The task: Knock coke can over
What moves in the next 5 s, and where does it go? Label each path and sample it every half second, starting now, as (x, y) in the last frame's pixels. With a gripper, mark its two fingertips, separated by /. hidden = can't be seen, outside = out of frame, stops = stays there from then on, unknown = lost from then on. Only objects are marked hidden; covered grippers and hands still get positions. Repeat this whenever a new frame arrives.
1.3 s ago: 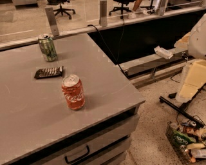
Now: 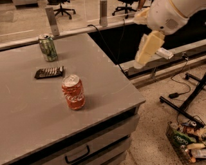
robot gripper: (137, 66)/(134, 20) (125, 62)/(123, 16) (119, 62)/(116, 16) (110, 67)/(104, 23) (97, 77)/(84, 34) (89, 85)/(73, 42) (88, 92)/(71, 50) (86, 98)/(70, 58) (81, 102)/(67, 66) (74, 101)/(65, 76) (70, 98)/(67, 80)

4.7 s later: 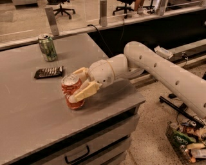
red Coca-Cola can: (73, 92) (73, 91) (77, 86) (84, 79) (93, 72) (101, 72) (105, 76) (107, 82) (109, 89) (108, 91) (108, 92)
robot gripper: (71, 99)/(67, 80) (70, 98)/(67, 80) (74, 93)/(71, 75) (81, 86)/(78, 67) (89, 80)/(86, 61) (97, 81)/(93, 63) (101, 85)/(97, 68) (103, 92)/(100, 75) (106, 99)/(102, 82) (105, 102)/(101, 83) (105, 103)/(100, 82)

